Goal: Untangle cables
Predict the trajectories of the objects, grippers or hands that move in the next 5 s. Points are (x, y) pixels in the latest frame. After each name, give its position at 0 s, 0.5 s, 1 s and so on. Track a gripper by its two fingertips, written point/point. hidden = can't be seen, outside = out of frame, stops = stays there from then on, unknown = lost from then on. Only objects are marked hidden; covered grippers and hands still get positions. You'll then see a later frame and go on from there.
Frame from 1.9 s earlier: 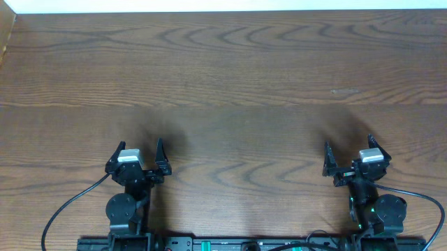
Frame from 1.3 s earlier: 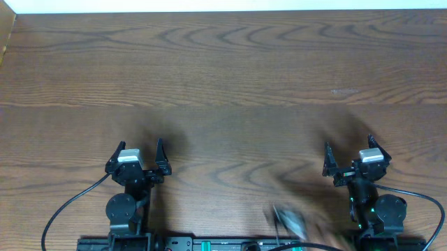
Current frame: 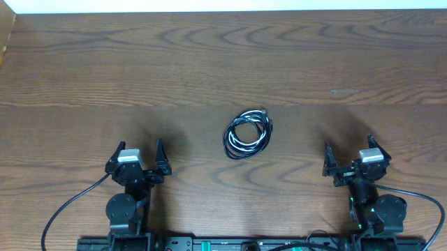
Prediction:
robot's left gripper: (125, 142)/(160, 140) (125, 142)/(160, 140) (125, 142)/(160, 140) (125, 142)/(160, 140) (123, 135)/(160, 135) (135, 87)/(170, 91) (173, 99)/(194, 101) (224, 138)/(246, 146) (216, 122)/(234, 128) (219, 117)/(232, 122) (229, 124)/(236, 127)
robot's right gripper: (327, 143)/(366, 137) (327, 143)/(366, 137) (327, 143)/(366, 137) (327, 143)/(367, 137) (331, 138)/(371, 133) (332, 118)/(372, 112) (313, 105)/(345, 104) (304, 117)/(338, 116) (300, 122)/(335, 120) (288, 128)/(319, 124) (278, 130)/(309, 125)

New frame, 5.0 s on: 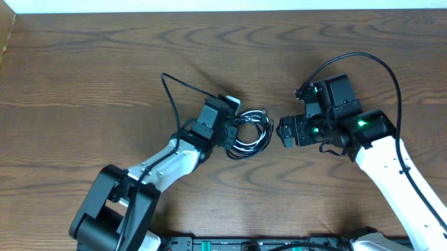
white cable: (248, 132) (250, 134) (258, 119) (263, 125) (265, 127) (287, 125) (275, 130) (272, 132) (278, 136) (284, 150) (291, 157)
long black cable: (248, 135) (250, 137) (257, 121) (263, 127) (265, 130) (288, 127) (276, 116) (274, 106) (282, 106) (289, 129) (297, 149)
black cable: (248, 135) (250, 137) (257, 121) (263, 127) (265, 130) (288, 128) (276, 126) (273, 125) (280, 131) (288, 146) (295, 155)
robot's left gripper: (229, 124)/(236, 127) (234, 127)/(235, 128) (243, 109)/(244, 110) (256, 114)/(257, 115) (261, 117)/(262, 118) (244, 109)/(259, 119) (236, 105)/(253, 115) (234, 106)/(254, 118) (235, 101)/(257, 115) (252, 104)/(276, 124) (253, 120)/(276, 139)
robot's right gripper: (278, 130)/(309, 125) (280, 130)/(308, 126) (294, 127)/(299, 126) (256, 127)/(280, 116) (277, 119)/(285, 117) (320, 121)/(320, 121) (289, 105)/(289, 105) (291, 88)/(291, 88) (298, 95)/(298, 95) (290, 101)/(303, 93) (316, 113)/(342, 111)

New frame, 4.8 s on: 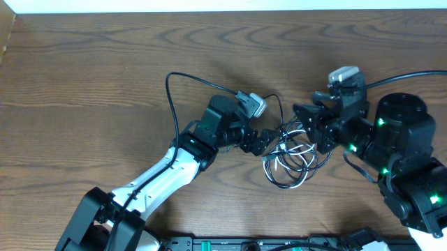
white cable: (291, 157) (291, 157) (291, 157) (291, 157) (291, 157) (292, 157) (294, 157) (294, 155) (293, 155) (293, 155) (283, 139)
long black cable: (297, 149) (297, 149) (297, 149) (297, 149) (297, 149) (297, 149) (299, 148) (298, 146) (296, 144) (294, 142) (277, 116)
black cable: (295, 155) (295, 155) (295, 155) (295, 155) (295, 155) (296, 155) (298, 155) (298, 153) (297, 153) (296, 152) (283, 131)
robot's left gripper: (256, 114)/(278, 134) (249, 119)/(271, 139) (245, 124)/(264, 141) (255, 115)/(273, 136) (261, 113)/(278, 134) (268, 108)/(285, 130) (278, 121)/(290, 137) (287, 116)/(291, 123) (285, 114)/(296, 130) (292, 131)/(293, 132) (277, 97)/(278, 98)
robot's right gripper: (298, 106)/(314, 99) (312, 110)/(341, 115) (302, 113)/(327, 121) (303, 108)/(324, 121) (293, 112)/(316, 124) (292, 113)/(314, 125) (293, 115)/(316, 126) (296, 117)/(317, 128) (297, 119)/(319, 130) (299, 121)/(316, 129) (323, 112)/(329, 115)

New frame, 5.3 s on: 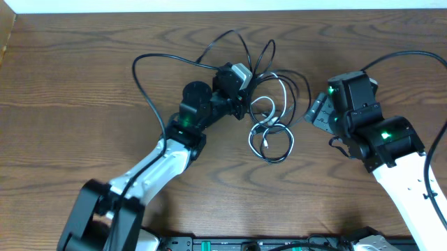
white cable: (271, 122) (270, 119) (251, 119) (242, 119) (242, 119) (242, 123) (230, 136) stops
long black cable: (257, 87) (259, 85) (219, 75) (208, 74) (212, 77) (214, 78) (214, 93) (215, 114) (215, 116) (216, 118) (217, 120)
black cable: (269, 108) (266, 108) (235, 101) (223, 100) (228, 101) (228, 102) (223, 116) (215, 127) stops
robot's left gripper: (258, 76)/(260, 77) (239, 61)/(240, 63) (201, 52)/(202, 53) (205, 56)/(206, 58) (209, 60)/(210, 61) (211, 62)/(212, 63) (202, 54)/(222, 73) (187, 46)/(215, 65) (185, 52)/(213, 69) (177, 56)/(204, 68) (166, 56)/(194, 64)
robot's right gripper: (313, 104)/(344, 118) (299, 102)/(337, 106) (272, 104)/(305, 104) (244, 111)/(269, 101) (247, 93)/(266, 87) (247, 89)/(265, 85) (236, 105)/(265, 99) (235, 118)/(263, 112) (236, 147)/(263, 139) (226, 152)/(247, 143) (230, 127)/(251, 122)

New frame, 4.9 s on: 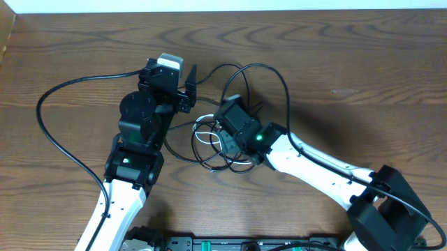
white cable: (228, 138) (228, 138) (229, 138) (245, 131) (297, 137) stops
long black cable: (217, 120) (218, 123) (224, 123) (259, 109) (318, 122) (311, 122) (307, 125) (306, 130) (312, 134) (307, 152) (323, 155)
black cable: (212, 127) (212, 127) (212, 125) (221, 119) (262, 124) stops
robot's left gripper: (166, 56)/(194, 64) (167, 58)/(194, 66) (168, 59)/(195, 67) (169, 60)/(196, 69) (230, 90)/(244, 107) (271, 110)/(278, 130) (264, 103)/(274, 120) (266, 114)/(267, 115) (228, 78)/(229, 78) (230, 86)/(240, 95) (240, 112)/(252, 123)
robot's right gripper: (225, 133)/(246, 125) (238, 114)/(255, 113) (247, 118)/(247, 118) (286, 71)/(286, 71) (321, 72)/(321, 72) (309, 75)/(309, 75) (299, 84)/(299, 84) (294, 91)/(294, 91) (302, 97)/(302, 97) (290, 100)/(319, 91) (294, 102)/(325, 95)

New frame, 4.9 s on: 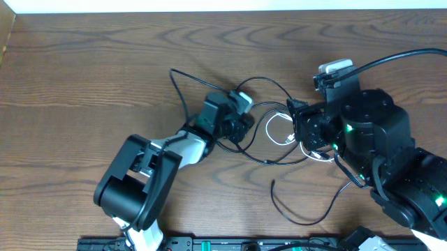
white cable: (300, 137) (300, 137) (300, 137) (302, 137) (296, 123) (290, 108) (324, 87) (359, 66) (388, 76) (412, 106) (437, 137)
robot's left gripper: (241, 111)/(253, 121) (236, 108)/(249, 120) (234, 107)/(249, 122) (233, 108)/(249, 123) (233, 108)/(249, 123) (233, 108)/(249, 123) (233, 108)/(249, 123) (232, 110)/(248, 125) stops
robot's right gripper: (290, 101)/(320, 92) (298, 111)/(342, 107) (278, 127)/(309, 110) (281, 124)/(299, 111) (287, 119)/(287, 119) (305, 44)/(305, 44) (340, 28)/(340, 28) (401, 20)/(401, 20) outside outside outside

